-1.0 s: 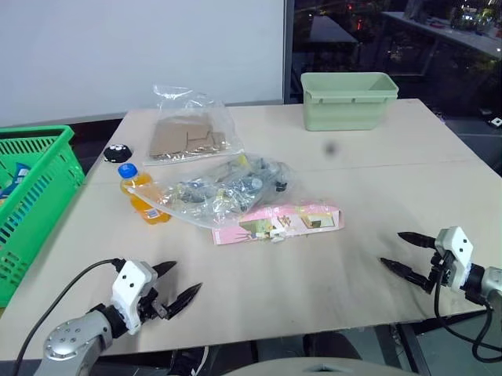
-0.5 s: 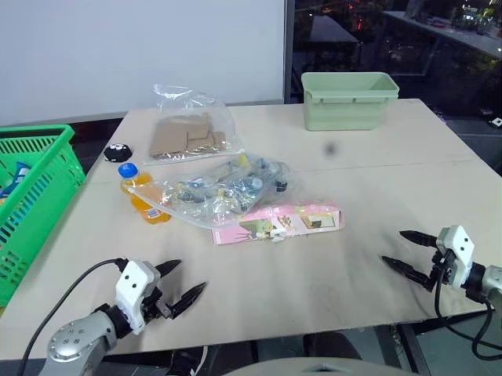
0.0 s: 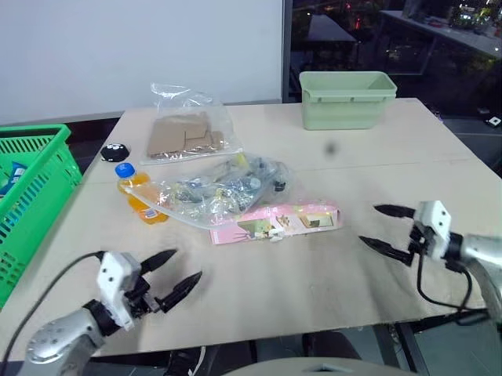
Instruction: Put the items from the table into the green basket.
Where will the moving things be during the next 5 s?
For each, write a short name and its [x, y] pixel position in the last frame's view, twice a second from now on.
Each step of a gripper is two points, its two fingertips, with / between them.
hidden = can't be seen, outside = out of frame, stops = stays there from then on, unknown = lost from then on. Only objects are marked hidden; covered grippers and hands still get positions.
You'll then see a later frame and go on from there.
clear plastic bag of toys: [223, 190] [234, 188] [245, 185] [247, 148] [300, 100] [404, 94] [463, 147] [473, 158] [493, 169] [488, 172] [480, 166]
long pink box: [276, 222] [288, 221] [300, 221] [303, 220] [297, 220] [284, 221] [265, 224] [266, 223] [291, 219] [285, 219] [280, 223]
orange soda bottle: [142, 197] [160, 188] [178, 179] [181, 177] [171, 181] [152, 189] [121, 203] [123, 201] [163, 183] [154, 186] [140, 192]
left gripper: [177, 250]/[202, 271] [159, 250]/[190, 271] [142, 249]/[177, 270] [141, 223]/[179, 246] [168, 181]/[204, 208] [218, 152]/[247, 182] [235, 163]/[258, 192] [204, 196]/[227, 225] [200, 209]/[223, 241] [240, 197]/[249, 230] [238, 216]/[242, 243]
right gripper: [373, 207]/[358, 236] [318, 197]/[311, 216] [263, 187]/[264, 196] [273, 116]/[274, 120] [347, 63]/[346, 67] [450, 61]/[448, 68] [477, 82]/[469, 98] [382, 157]/[361, 183] [357, 180]/[346, 211] [378, 198]/[367, 230] [382, 194]/[367, 225]

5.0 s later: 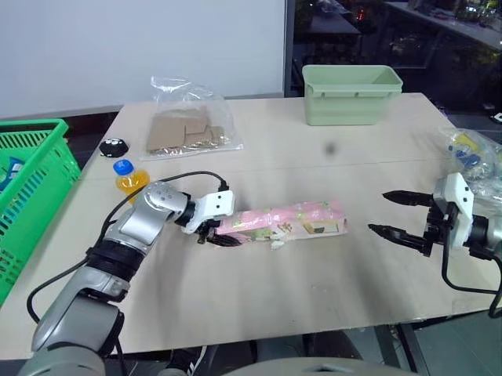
clear plastic bag of toys: [480, 166] [482, 166] [478, 165] [490, 178] [497, 187] [498, 187] [493, 182] [493, 182] [492, 181] [488, 180] [495, 188]
long pink box: [280, 223] [290, 125] [143, 4] [0, 4] hidden [0, 179] [0, 182] [0, 182] [0, 182] hidden [5, 174]
orange soda bottle: [140, 192] [141, 190] [138, 193] [157, 183] [172, 177] [172, 177] [162, 182] [162, 182] [147, 173] [74, 128] [12, 193]
left gripper: [238, 216]/[242, 243] [255, 156]/[267, 168] [121, 13]/[149, 3] outside outside outside [143, 168]/[177, 177] [142, 172]/[181, 175] [128, 165]/[169, 166] [55, 123]/[101, 122] outside
right gripper: [382, 194]/[367, 225] [380, 173]/[364, 204] [376, 142]/[360, 172] [352, 112]/[342, 143] [337, 107]/[330, 139] [340, 111]/[332, 142] [349, 118]/[339, 147] [352, 123]/[340, 152] [352, 127]/[341, 158] [348, 130]/[342, 163] [341, 131]/[338, 166]

